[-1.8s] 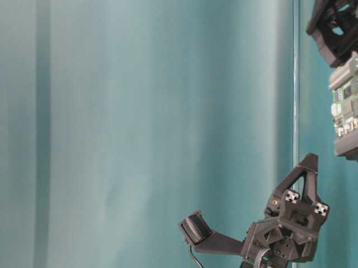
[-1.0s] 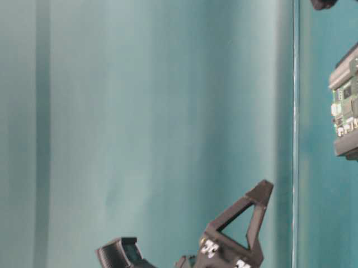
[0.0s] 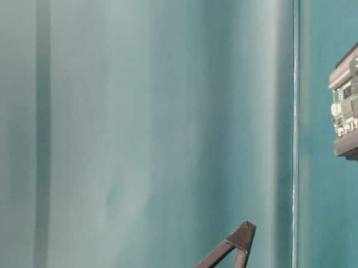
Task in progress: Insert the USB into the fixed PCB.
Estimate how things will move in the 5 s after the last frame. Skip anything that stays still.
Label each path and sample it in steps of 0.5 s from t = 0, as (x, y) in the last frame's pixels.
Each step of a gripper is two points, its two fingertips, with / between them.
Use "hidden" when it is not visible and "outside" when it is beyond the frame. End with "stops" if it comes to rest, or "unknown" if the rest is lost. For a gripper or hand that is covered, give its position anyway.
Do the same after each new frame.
left gripper: (252, 224)/(248, 222) (252, 242)/(247, 239) (252, 262)/(248, 259) outside outside outside outside outside outside outside outside

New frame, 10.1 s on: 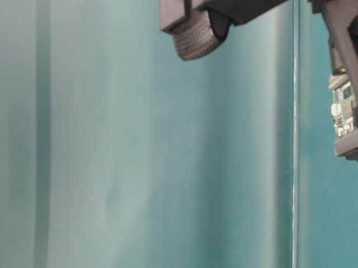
right gripper: outside (350, 126)/(357, 123) (349, 126)/(357, 123) (350, 125)/(357, 122) (351, 124)/(357, 121) outside (345, 73)/(357, 70) (332, 45)/(345, 41) (309, 22)/(323, 16) (281, 30)/(298, 19) outside

